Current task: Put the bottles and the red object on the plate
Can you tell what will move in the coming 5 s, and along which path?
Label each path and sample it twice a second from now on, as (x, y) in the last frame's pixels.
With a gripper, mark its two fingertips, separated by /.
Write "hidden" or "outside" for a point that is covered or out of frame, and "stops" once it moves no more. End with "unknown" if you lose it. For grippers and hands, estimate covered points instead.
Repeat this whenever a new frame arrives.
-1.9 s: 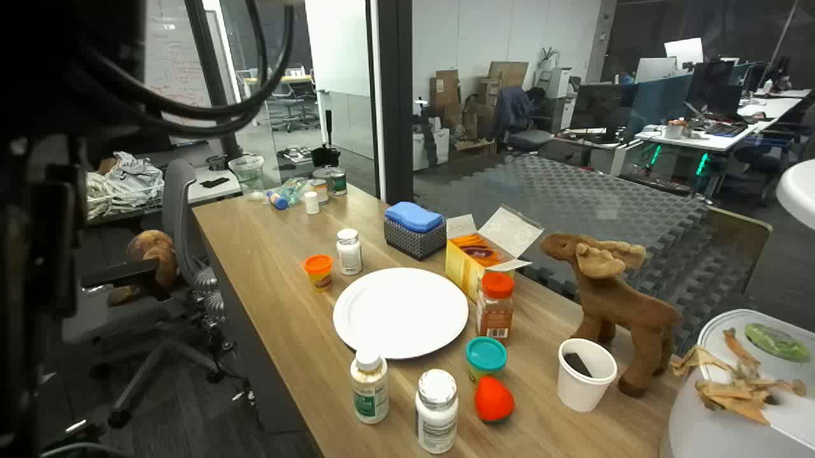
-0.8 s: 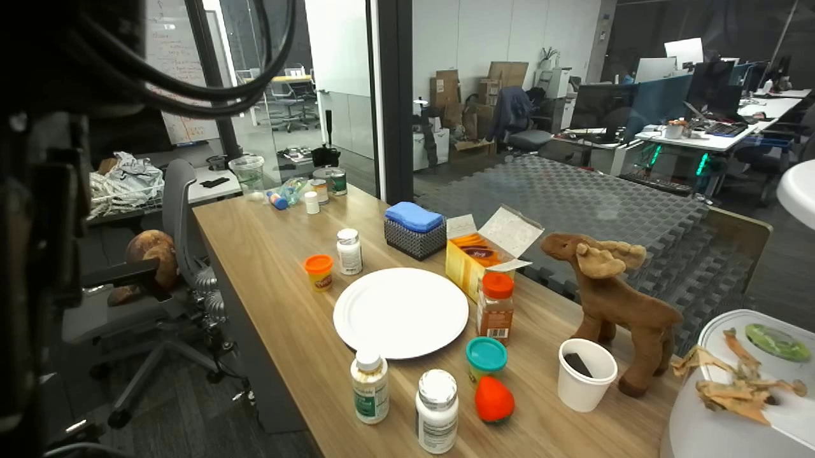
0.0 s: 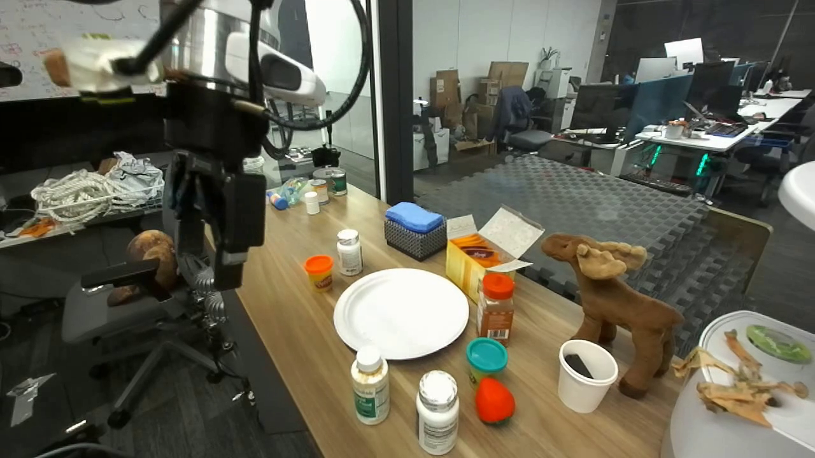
small white bottle with purple label: (349, 252) (349, 252) (349, 252) (349, 252) (349, 252) (356, 247) (364, 241) (374, 237) (386, 259) (389, 276) (391, 275)
gripper: (229, 287)/(193, 258) (292, 268)/(271, 246) (314, 248)/(296, 228) (324, 243)/(307, 227) (346, 244)/(329, 229) (349, 250)/(339, 240) (357, 247)/(348, 239) (373, 231)/(364, 224) (385, 255)/(376, 246) (388, 272)/(379, 262) (393, 273)/(381, 255)

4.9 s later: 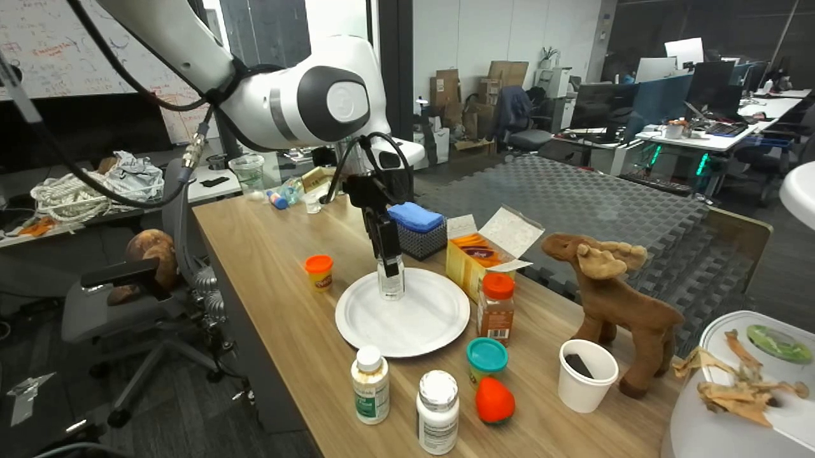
yellow tub with orange-red lid: (318, 271) (318, 271) (318, 271) (318, 271) (318, 271) (318, 271) (318, 271) (319, 272) (321, 272) (330, 258) (348, 257)
gripper: (393, 274)/(382, 258) (362, 244)/(350, 225) (288, 239)/(279, 214) (264, 280)/(253, 257) (286, 285)/(274, 266) (302, 287)/(290, 268) (319, 283)/(309, 264) (323, 282)/(315, 263) (322, 284)/(318, 273) (328, 272)/(323, 262) (353, 259)/(349, 248)

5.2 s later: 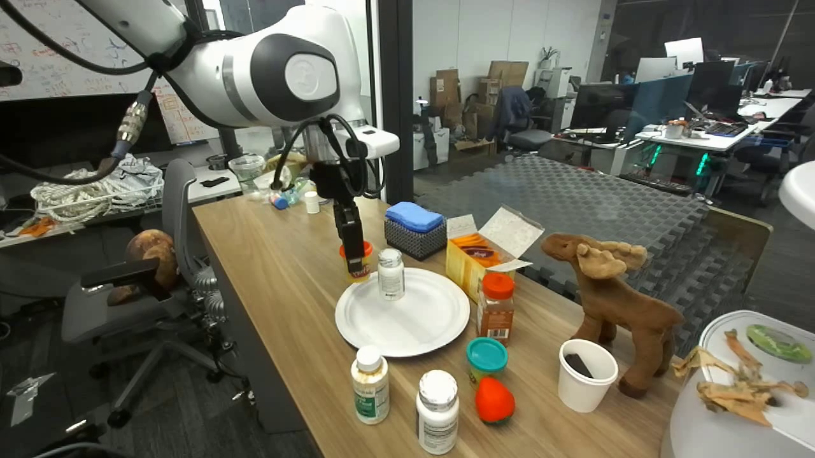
yellow tub with orange-red lid: (357, 261) (347, 287) (348, 295) (353, 296) (360, 295) stops
white paper plate: (402, 312) (402, 312) (401, 310) (398, 311) (392, 323) (387, 332) stops
gripper: (357, 272)/(353, 260) (344, 302)/(341, 288) (347, 307)/(345, 292) (350, 309)/(348, 293) (357, 302)/(355, 286) (363, 308)/(361, 292) (363, 314)/(359, 289) (378, 290)/(369, 262) (382, 268)/(366, 241) (390, 303)/(365, 272) (426, 324)/(403, 287)

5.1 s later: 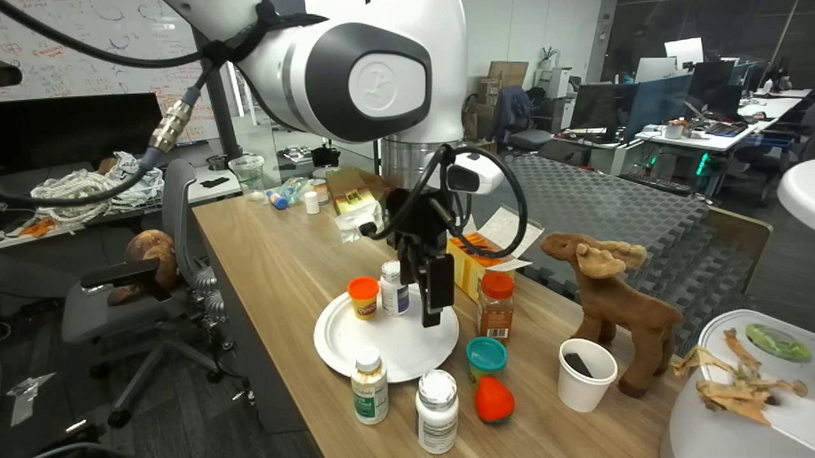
spice bottle with red lid: (495, 308) (495, 308) (496, 308) (498, 308) (502, 305) (488, 264) (434, 270) (398, 299) (406, 305) (416, 302) (414, 303)
gripper: (431, 324)/(408, 286) (462, 320)/(444, 281) (492, 319)/(475, 281) (496, 310)/(488, 290) (503, 306)/(495, 286) (491, 253)/(481, 238) (421, 262)/(413, 249) (397, 289)/(390, 275) (404, 298)/(399, 281) (413, 296)/(410, 277) (413, 300)/(409, 273)

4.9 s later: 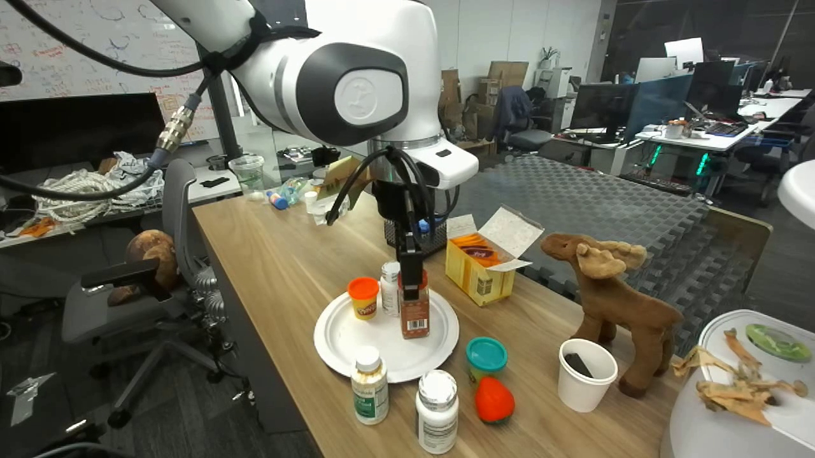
white bottle with green label: (369, 385) (369, 385) (369, 385) (369, 385) (369, 385) (369, 385) (370, 385) (382, 375) (394, 355) (389, 338) (395, 329)
gripper: (412, 299)/(409, 275) (434, 291)/(424, 257) (382, 302)/(373, 266) (324, 364)/(312, 314) (336, 389)/(320, 335) (360, 390)/(341, 337) (373, 377)/(361, 347) (386, 369)/(378, 353) (405, 322)/(397, 309) (393, 316)/(386, 304) (400, 316)/(393, 304)

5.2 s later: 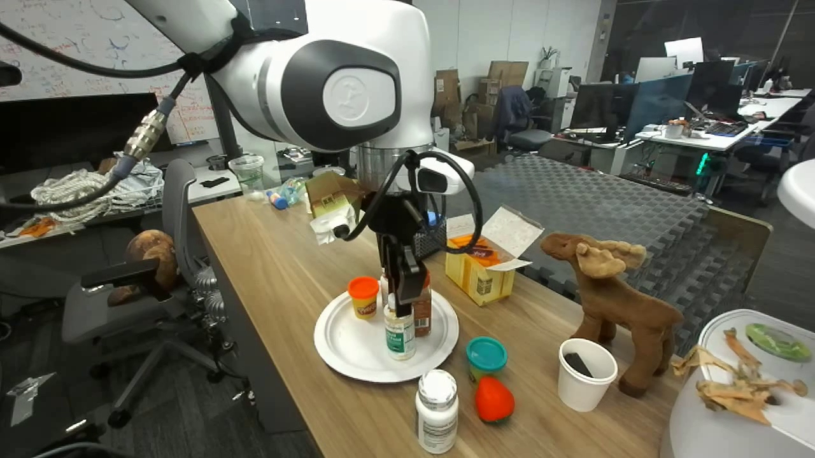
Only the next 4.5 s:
large white pill bottle: (437, 412) (437, 412) (437, 412) (437, 412) (437, 412) (445, 413) (457, 414) (469, 415) (467, 412) (465, 409)
gripper: (404, 314)/(398, 303) (410, 319)/(400, 300) (434, 319)/(412, 282) (453, 335)/(426, 293) (423, 386)/(400, 336) (428, 434)/(406, 371) (433, 442)/(421, 396) (443, 412)/(441, 405) (451, 425)/(439, 392) (475, 423)/(445, 359)

